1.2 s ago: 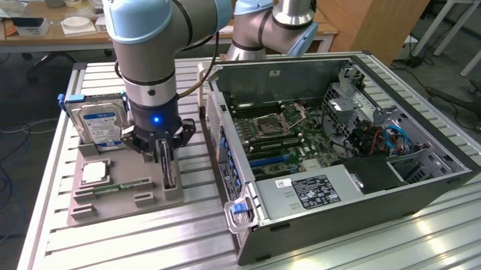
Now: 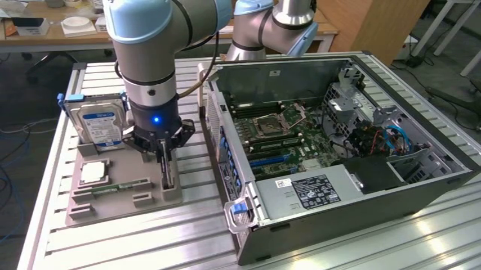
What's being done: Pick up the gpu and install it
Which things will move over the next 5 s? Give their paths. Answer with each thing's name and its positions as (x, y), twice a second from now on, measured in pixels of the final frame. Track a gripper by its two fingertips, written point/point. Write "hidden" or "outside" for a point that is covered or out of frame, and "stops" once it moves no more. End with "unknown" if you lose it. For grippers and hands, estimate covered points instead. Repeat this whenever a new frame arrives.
graphics card: (165, 162) (165, 162) (165, 161) (165, 161) (165, 158) (164, 156) (163, 154) (162, 151) (161, 147) (160, 141) (159, 136)
gripper: (169, 159)/(161, 160) (169, 159)/(161, 160) (169, 159)/(161, 160) (169, 157)/(161, 158) (168, 154)/(160, 155) (168, 151)/(159, 153) (167, 149)/(159, 150) (167, 146)/(158, 147) (166, 141)/(157, 142) (165, 136)/(156, 137) (164, 131)/(155, 133)

